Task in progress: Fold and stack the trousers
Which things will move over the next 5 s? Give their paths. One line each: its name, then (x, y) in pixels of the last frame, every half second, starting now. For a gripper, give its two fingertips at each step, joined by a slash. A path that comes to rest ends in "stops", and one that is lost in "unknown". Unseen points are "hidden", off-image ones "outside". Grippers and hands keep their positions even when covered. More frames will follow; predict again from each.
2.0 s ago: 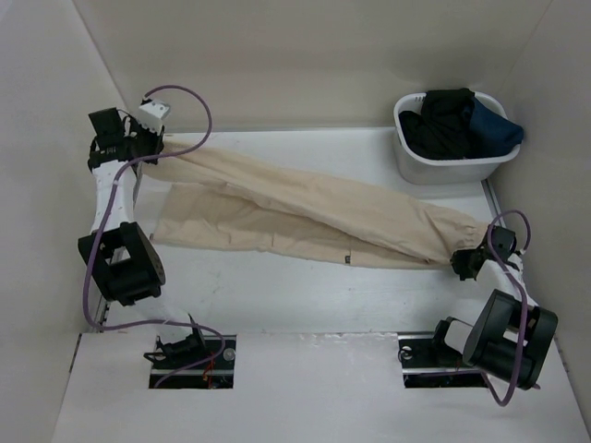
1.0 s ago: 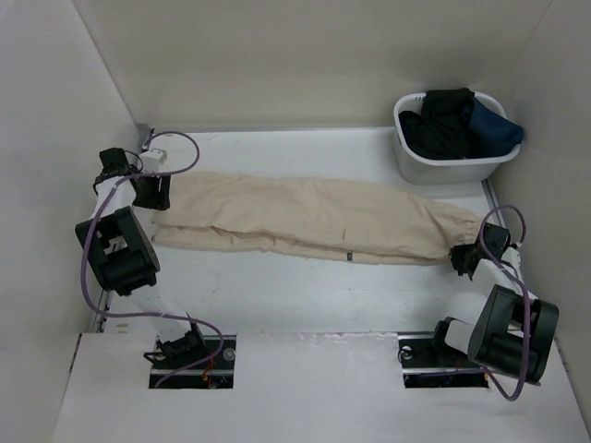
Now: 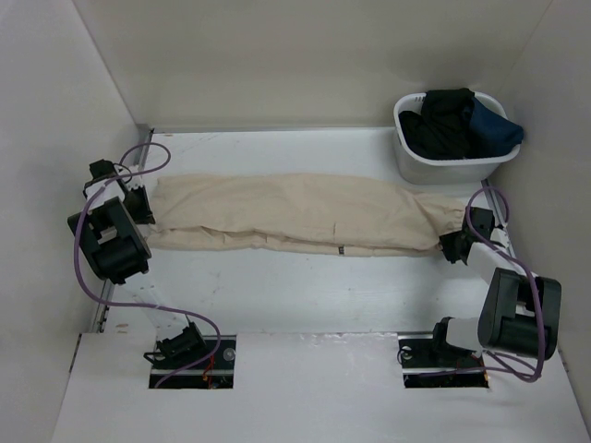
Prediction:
beige trousers: (304, 213) (303, 215) (308, 221) (311, 221) (313, 221) (316, 227) (323, 227) (298, 229) (290, 228) stops
robot's left gripper: (153, 222)/(155, 222) (141, 202)/(143, 202) (147, 255)/(149, 254) (147, 254)/(151, 254) (145, 253)/(149, 253) (140, 242)/(151, 244) (152, 218)/(164, 222) (164, 228)/(174, 232) (171, 229)/(177, 232) (167, 228)/(176, 231) (171, 211)/(185, 215)
robot's right gripper: (442, 243)/(443, 248) (442, 239)/(444, 245) (444, 231)/(449, 245) (457, 222)/(464, 249) (463, 233)/(463, 233) (477, 243)/(477, 243) (492, 211)/(492, 211) (358, 186)/(358, 186) (305, 216)/(310, 214) (298, 227)/(316, 221) (386, 237)/(402, 251)

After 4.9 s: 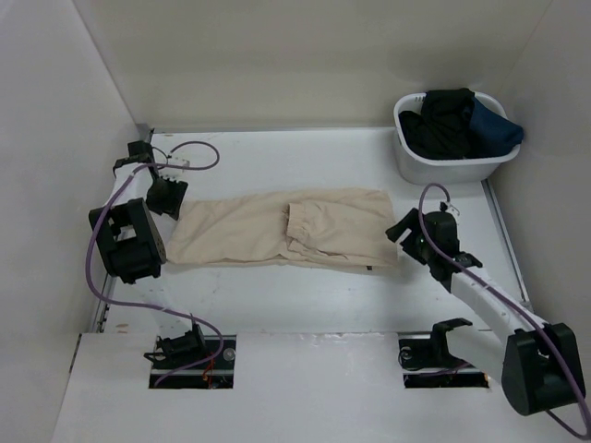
beige trousers: (287, 229) (293, 229) (308, 224) (301, 221) (289, 221) (281, 223) (283, 223) (287, 225) (306, 232) (306, 233) (314, 235)
robot's left gripper: (164, 214)/(178, 218) (189, 210)/(194, 212) (199, 207)/(205, 208) (221, 202)/(232, 206) (224, 206)/(232, 208) (223, 205)/(232, 206) (214, 192)/(226, 195) (236, 231)/(245, 234) (257, 241)/(265, 246) (242, 234)/(252, 238) (236, 225)/(247, 230)
robot's right gripper: (387, 230)/(405, 245) (382, 250)/(382, 251) (410, 217)/(410, 217) (322, 188)/(322, 188) (265, 223)/(265, 223) (229, 234)/(240, 217) (320, 211)/(344, 215) (334, 244)/(336, 245) (362, 239)/(370, 246) (350, 247)/(351, 248) (356, 242)/(372, 253)

